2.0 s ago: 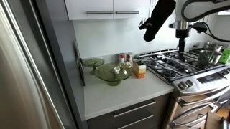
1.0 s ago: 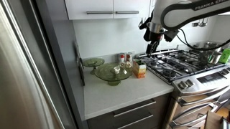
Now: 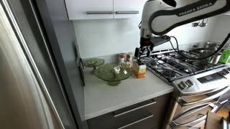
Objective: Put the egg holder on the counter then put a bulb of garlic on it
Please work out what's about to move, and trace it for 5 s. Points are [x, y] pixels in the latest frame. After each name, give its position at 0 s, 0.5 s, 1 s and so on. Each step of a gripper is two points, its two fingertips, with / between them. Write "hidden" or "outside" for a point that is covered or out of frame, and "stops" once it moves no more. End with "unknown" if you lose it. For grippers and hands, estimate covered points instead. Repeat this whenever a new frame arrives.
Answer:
gripper: [148, 57]/[139, 61] [133, 62]/[121, 63] [132, 62]/[120, 63] [127, 65]/[115, 64] [124, 67]/[112, 66] [123, 68]/[112, 67] [123, 69]/[112, 68] [123, 70]/[113, 70] [121, 70]/[114, 70] stops

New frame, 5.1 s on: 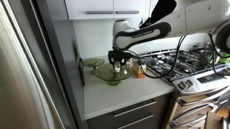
small silver egg holder: [117, 69] [120, 63] [127, 60] [138, 66] [142, 72] [143, 78] [144, 82] stops
gripper: [121, 69]/[115, 68] [122, 62]/[116, 61] [130, 60]/[124, 59] [142, 65]/[136, 65] [145, 72]/[139, 72] [146, 78]/[141, 79] [146, 83]/[141, 84] [148, 82]/[139, 83] [151, 72]/[142, 74] [145, 61]/[137, 64] [145, 61]/[136, 63]

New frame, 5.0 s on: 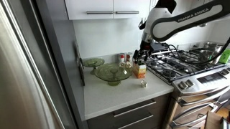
garlic bulb: [128, 65] [128, 65] [128, 65] [128, 65] [128, 65] [128, 65] [128, 65] [129, 62] [137, 62] [145, 68] [147, 74]
gripper: [145, 61]/[136, 63] [140, 60]/[135, 64] [135, 61]/[131, 66] [132, 62]/[129, 67] [130, 61]/[127, 66] [130, 63]/[127, 66] [129, 64]/[127, 66] [129, 61]/[127, 63] [135, 60]/[133, 63] [147, 67]/[146, 69] [148, 74]/[147, 77]

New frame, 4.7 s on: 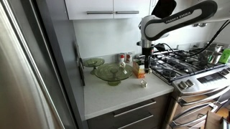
garlic bulb: [148, 71] [147, 75] [146, 78] [146, 80] [146, 80] [146, 81] stops
gripper: [148, 70]/[147, 72] [147, 75]/[146, 78] [146, 77]/[145, 80] [146, 78]/[145, 81] [146, 79]/[145, 82] [146, 80]/[145, 83] [146, 80]/[145, 83] [146, 80]/[145, 83] [146, 79]/[145, 83] [146, 77]/[145, 83] [147, 73]/[145, 78]

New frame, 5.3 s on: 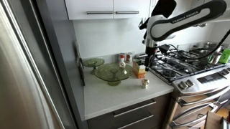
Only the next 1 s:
gripper: [150, 67]/[147, 71] [153, 61]/[146, 63] [154, 62]/[146, 64]

